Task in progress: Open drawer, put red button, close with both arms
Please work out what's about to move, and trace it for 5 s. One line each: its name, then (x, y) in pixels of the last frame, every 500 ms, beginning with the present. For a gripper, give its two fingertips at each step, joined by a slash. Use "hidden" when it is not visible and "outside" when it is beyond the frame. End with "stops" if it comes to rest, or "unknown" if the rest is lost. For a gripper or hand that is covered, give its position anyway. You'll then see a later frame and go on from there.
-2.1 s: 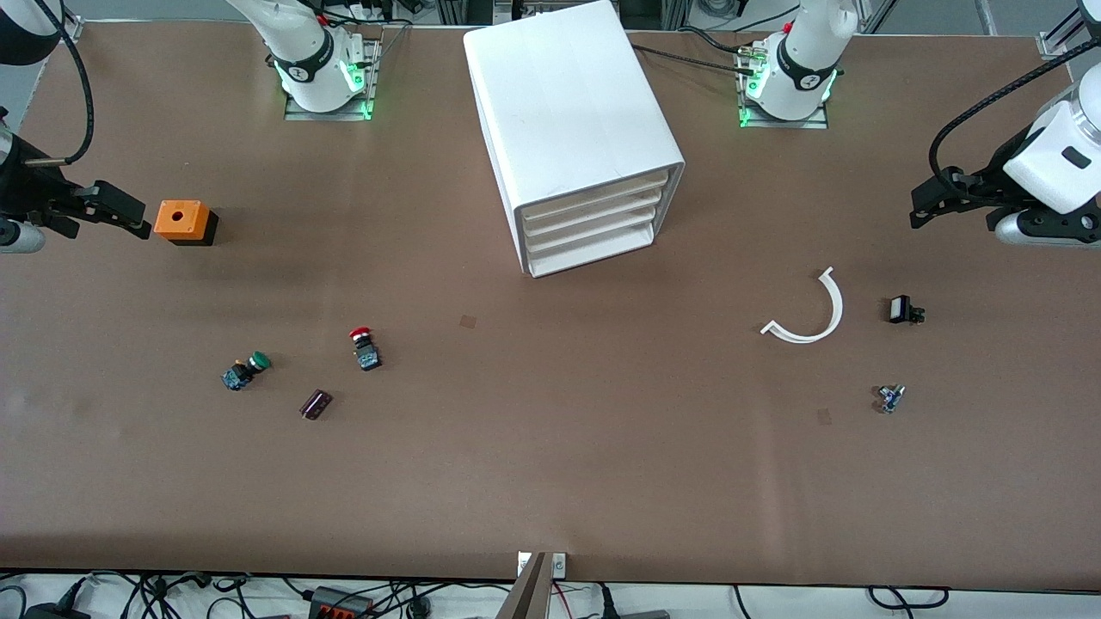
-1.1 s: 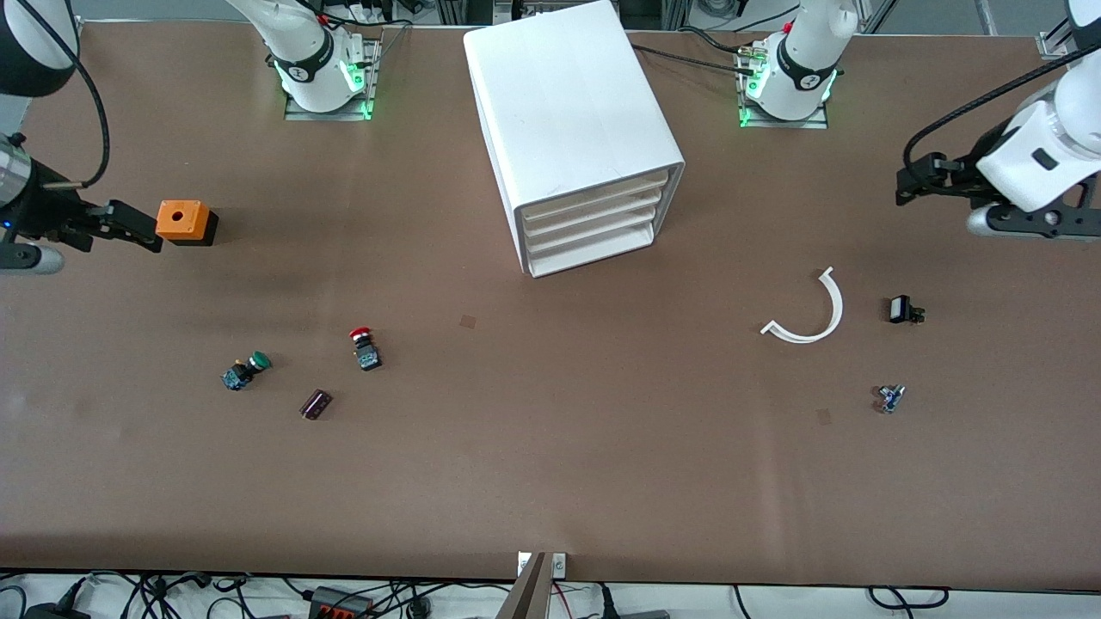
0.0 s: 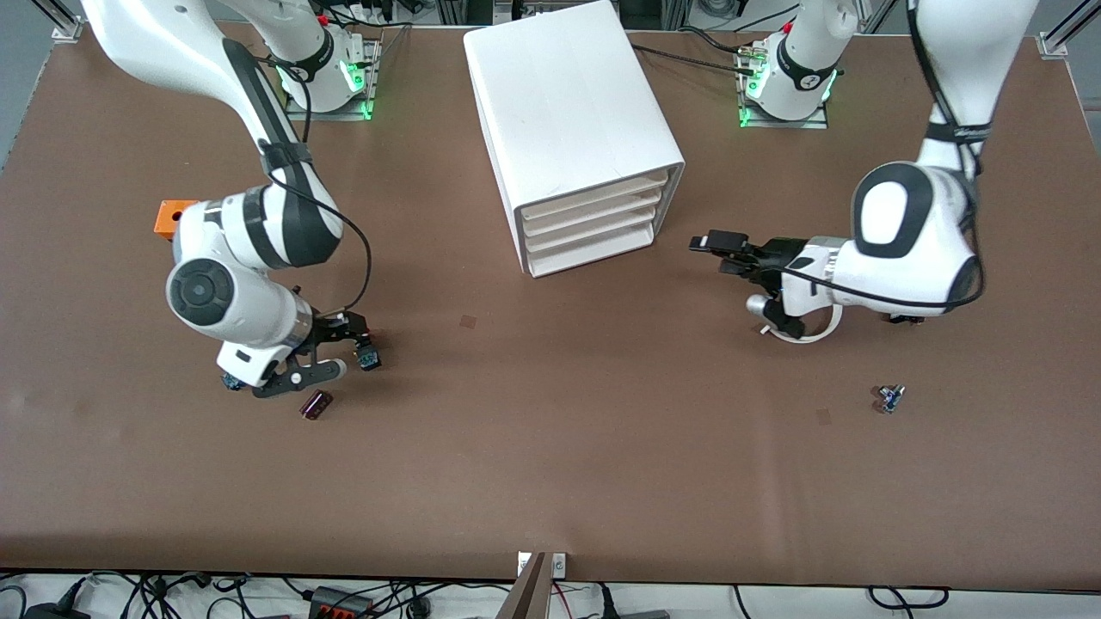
white cabinet drawer: (590, 193) (590, 193) (590, 193) (590, 193) (590, 193) (593, 205) (601, 232) (604, 241) stops
robot's left gripper: (690, 244)/(717, 265) (653, 233)/(670, 257) (625, 207)/(639, 230) (618, 203)/(626, 221) (610, 205)/(613, 213) (614, 219)/(615, 224) (627, 268)/(628, 273) (649, 273)/(659, 288) (712, 282)/(737, 292) (783, 296)/(824, 298) (810, 308)/(856, 310)
robot's right gripper: (304, 350)/(354, 336) (322, 363)/(368, 347) (336, 363)/(380, 346) (342, 360)/(385, 343) (344, 359)/(383, 343) (354, 361)/(373, 353) (365, 380)/(387, 369) (482, 332)/(504, 316) (577, 280)/(597, 266) (588, 261)/(608, 250) (584, 260)/(604, 249)

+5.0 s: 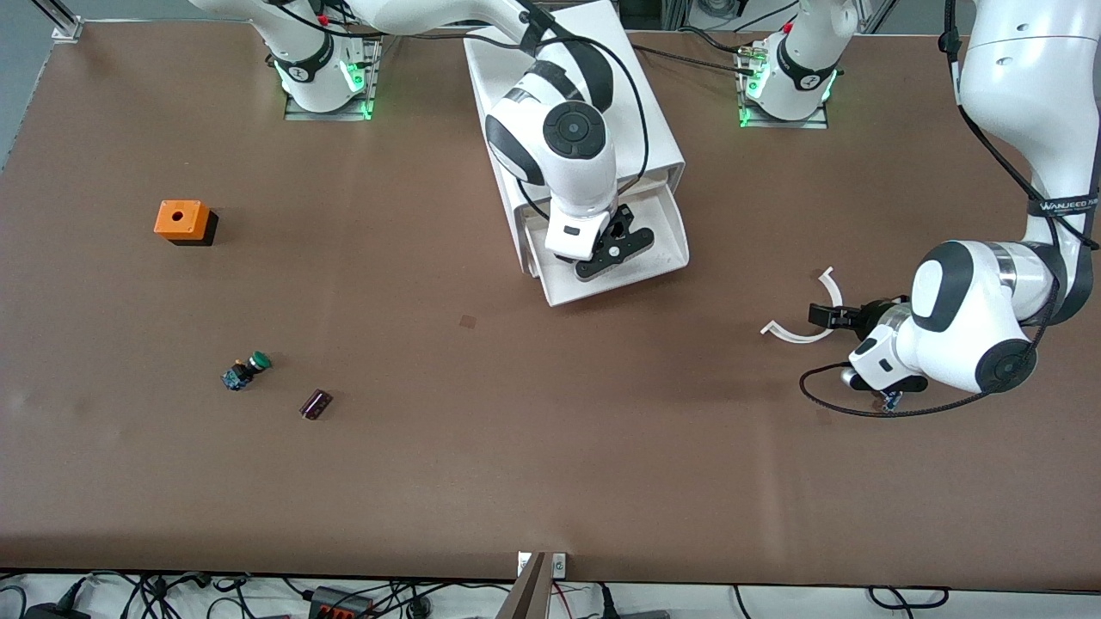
white cabinet drawer: (604, 241) (604, 241) (604, 241) (604, 241) (604, 241) (604, 241) (604, 241) (599, 224) (593, 203) (590, 193) (590, 193)
robot's left gripper: (811, 309)/(857, 311) (814, 317)/(861, 319) (843, 337)/(892, 334) (817, 341)/(868, 334) (713, 342)/(759, 326) (649, 332)/(694, 317) (601, 303)/(647, 293) (579, 270)/(625, 258) (572, 245)/(618, 235) (569, 239)/(615, 230) (579, 251)/(625, 240)
robot's right gripper: (583, 260)/(603, 250) (578, 261)/(621, 241) (523, 306)/(577, 292) (370, 363)/(430, 364) (263, 365)/(323, 361) (224, 345)/(287, 341) (139, 322)/(202, 323) (66, 293)/(132, 294) (66, 261)/(136, 262) (82, 240)/(150, 240) (82, 243)/(150, 243)

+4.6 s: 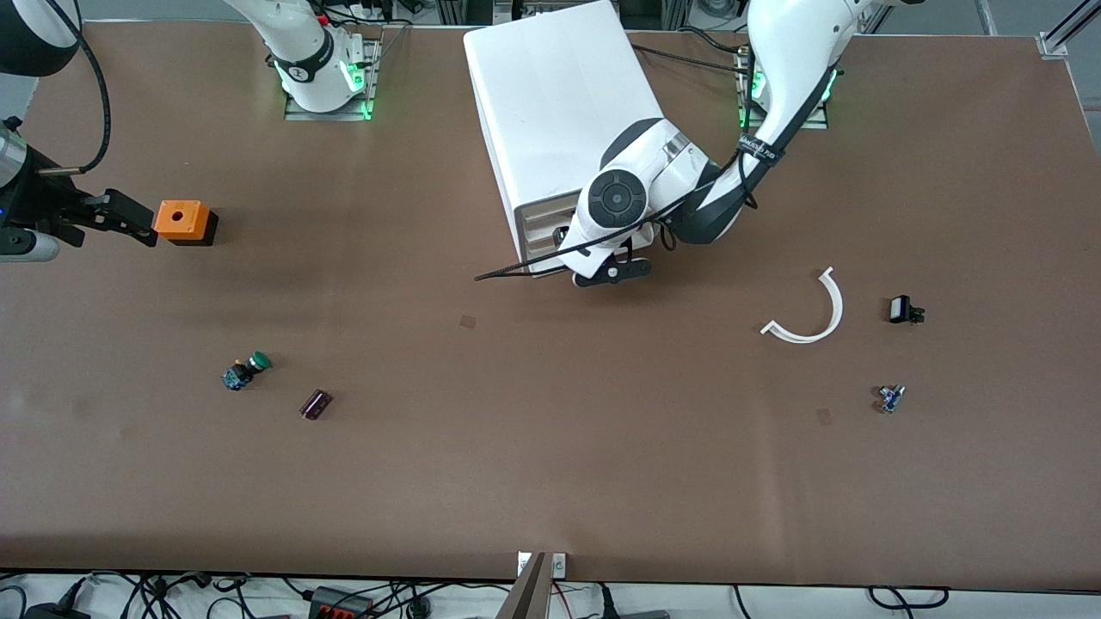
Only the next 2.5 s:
robot's left gripper: (569, 238)/(615, 229) (593, 270)/(639, 256) (721, 321)/(774, 313) (819, 297)/(882, 301) (900, 244)/(969, 251) (919, 211)/(991, 216)

